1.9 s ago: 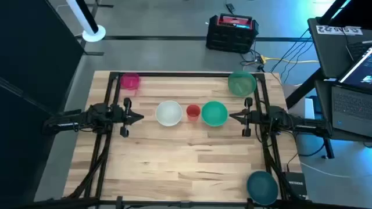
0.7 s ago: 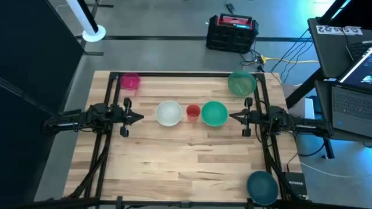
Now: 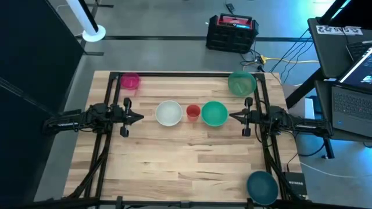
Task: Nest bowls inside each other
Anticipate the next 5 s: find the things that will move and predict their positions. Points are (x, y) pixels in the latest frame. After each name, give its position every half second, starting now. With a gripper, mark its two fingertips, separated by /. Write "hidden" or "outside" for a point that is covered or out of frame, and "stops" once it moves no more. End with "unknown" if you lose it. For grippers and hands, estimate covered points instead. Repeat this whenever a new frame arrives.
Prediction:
white bowl: (169, 113) (169, 113) (169, 113) (169, 113) (169, 114) (170, 115) (170, 116) (174, 108) (201, 105) (213, 107) (214, 109)
robot's left gripper: (144, 117)/(144, 117) (141, 101)/(141, 101) (154, 81)/(154, 81) (166, 90)/(167, 92) (162, 97)/(164, 101) (163, 101)/(165, 104) (165, 104)/(166, 107) (172, 101)/(172, 101) (201, 92)/(201, 92) (213, 97)/(213, 97) (214, 98)/(214, 98)

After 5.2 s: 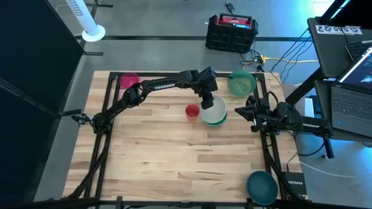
dark blue bowl: (262, 188) (262, 188) (262, 188) (262, 188) (262, 188) (262, 188) (262, 188) (262, 188) (244, 184) (213, 140) (216, 112)
robot's left gripper: (213, 99)/(213, 99) (214, 99)/(214, 101) (215, 90)/(216, 95) (190, 77)/(190, 83) (158, 78)/(158, 85) stops
robot's right gripper: (235, 109)/(235, 109) (236, 109)/(236, 109) (238, 111)/(238, 111) (240, 130)/(240, 129) (259, 158)/(259, 157) (259, 178)/(258, 173) (262, 179)/(261, 170) (257, 178)/(257, 173) (243, 171)/(243, 171) (217, 132)/(217, 132) (221, 98)/(221, 98)

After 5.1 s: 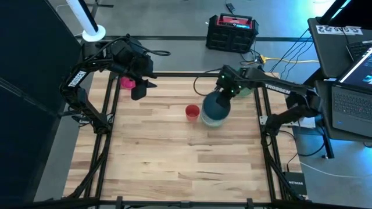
dark blue bowl: (216, 106) (214, 111) (214, 114) stops
small pink bowl: (130, 81) (130, 81) (130, 81) (130, 81) (130, 81) (130, 81) (130, 81) (130, 81) (130, 82) (146, 80) (185, 81)
robot's left gripper: (156, 78)/(156, 86) (156, 78)/(156, 86) (156, 78)/(156, 86) (156, 79)/(156, 86) (157, 84)/(157, 91) (147, 75)/(150, 79) (132, 79)/(136, 82) (133, 84)/(137, 87) (134, 87)/(137, 90) (157, 81)/(157, 82) (188, 89)/(188, 89)
robot's right gripper: (222, 97)/(222, 97) (220, 102)/(220, 102) (218, 107)/(219, 106) (220, 100)/(222, 96) (234, 89)/(237, 84) (230, 89)/(233, 84) (227, 86)/(229, 81) (227, 85)/(229, 80) (227, 85)/(229, 80) stops

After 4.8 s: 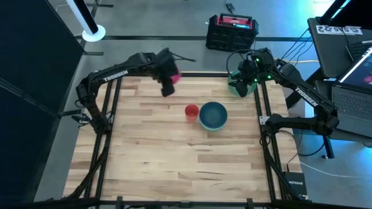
small pink bowl: (171, 75) (205, 90) (210, 101) (212, 109) (211, 112) (213, 117) stops
robot's left gripper: (173, 83)/(173, 83) (202, 99)/(202, 99) (210, 114)/(210, 114) (209, 117)/(209, 117) (208, 119)/(208, 120) (205, 111)/(205, 114) (191, 94)/(191, 98) (179, 87)/(180, 91) (178, 86)/(179, 89) (177, 86)/(177, 90) (176, 87)/(176, 90)
robot's right gripper: (229, 84)/(232, 79) (229, 84)/(232, 79) (230, 85)/(232, 80) (230, 86)/(233, 81) (230, 86)/(233, 81) (231, 90)/(233, 85) (232, 98)/(235, 94) (232, 103)/(235, 98) (225, 109)/(228, 104) (221, 107)/(224, 102) (219, 110)/(222, 106)

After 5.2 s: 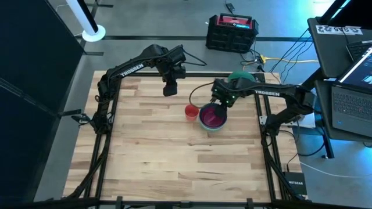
white bowl: (213, 117) (214, 127) (214, 137) (215, 147) stops
turquoise bowl: (213, 118) (214, 128) (214, 138) (215, 148) stops
dark blue bowl: (213, 116) (214, 126) (215, 137) (216, 147) stops
small pink bowl: (213, 117) (214, 127) (215, 136) (216, 146) stops
translucent green bowl: (242, 84) (242, 84) (242, 84) (242, 84) (242, 84) (242, 84) (242, 84) (242, 84) (239, 84) (228, 92) (219, 103)
robot's right gripper: (219, 111)/(222, 107) (219, 116)/(220, 113) (219, 129)/(220, 127) (217, 137)/(218, 133) (217, 131)/(219, 125) (220, 98)/(223, 94) (227, 88)/(230, 84) (228, 92)/(232, 88) (230, 94)/(231, 93) (220, 105)/(220, 104) (213, 120)/(213, 120)

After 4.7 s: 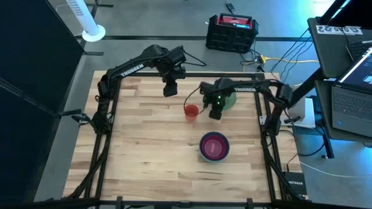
white bowl: (214, 147) (214, 147) (214, 147) (214, 147) (214, 147) (214, 147) (214, 147) (215, 149) (214, 134) (218, 103) (216, 105)
turquoise bowl: (214, 148) (214, 148) (214, 148) (214, 148) (214, 148) (214, 148) (214, 148) (215, 149) (214, 134) (218, 104) (216, 106)
dark blue bowl: (214, 146) (214, 146) (214, 146) (214, 146) (214, 146) (214, 146) (214, 146) (215, 148) (214, 133) (219, 102) (216, 104)
small pink bowl: (214, 147) (214, 147) (214, 147) (214, 147) (214, 147) (214, 147) (214, 147) (216, 146) (215, 132) (219, 101) (217, 104)
translucent green bowl: (222, 97) (216, 107) stops
robot's right gripper: (217, 111)/(217, 111) (212, 121)/(212, 120) (212, 119)/(213, 114) (221, 126)/(222, 120) (217, 133)/(219, 125) (219, 138)/(221, 130) (218, 141)/(220, 134) (215, 137)/(216, 136) (215, 119)/(215, 118) (220, 95)/(221, 94) (219, 98)/(219, 97)

